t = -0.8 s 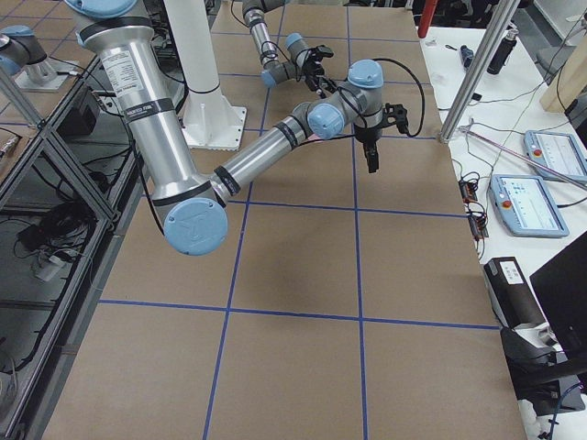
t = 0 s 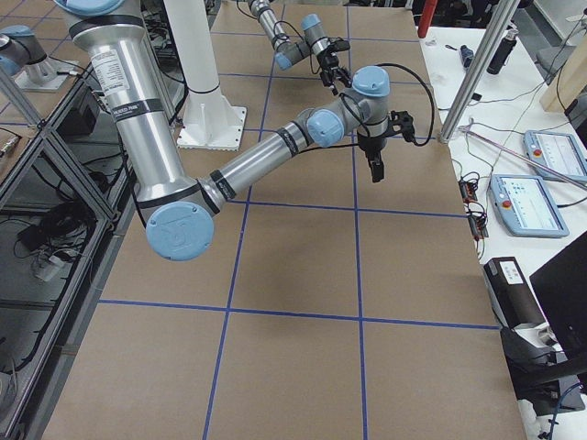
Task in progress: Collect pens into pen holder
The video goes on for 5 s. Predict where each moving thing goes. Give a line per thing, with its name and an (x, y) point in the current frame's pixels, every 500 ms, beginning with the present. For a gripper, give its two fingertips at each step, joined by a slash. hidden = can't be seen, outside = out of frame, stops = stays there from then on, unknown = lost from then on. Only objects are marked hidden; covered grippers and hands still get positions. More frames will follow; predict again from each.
robot's left gripper: (350, 93)/(337, 97) (359, 69)/(348, 75) (362, 33)/(352, 38) (359, 3)/(351, 9) outside/(336, 4) outside/(318, 1) outside stops
robot's right gripper: (369, 158)/(376, 181) (367, 195)/(377, 220) (347, 248)/(357, 277) (319, 278)/(324, 311) (315, 282)/(319, 315) (312, 288)/(315, 321) (314, 288)/(317, 321) (310, 288)/(314, 321) stops

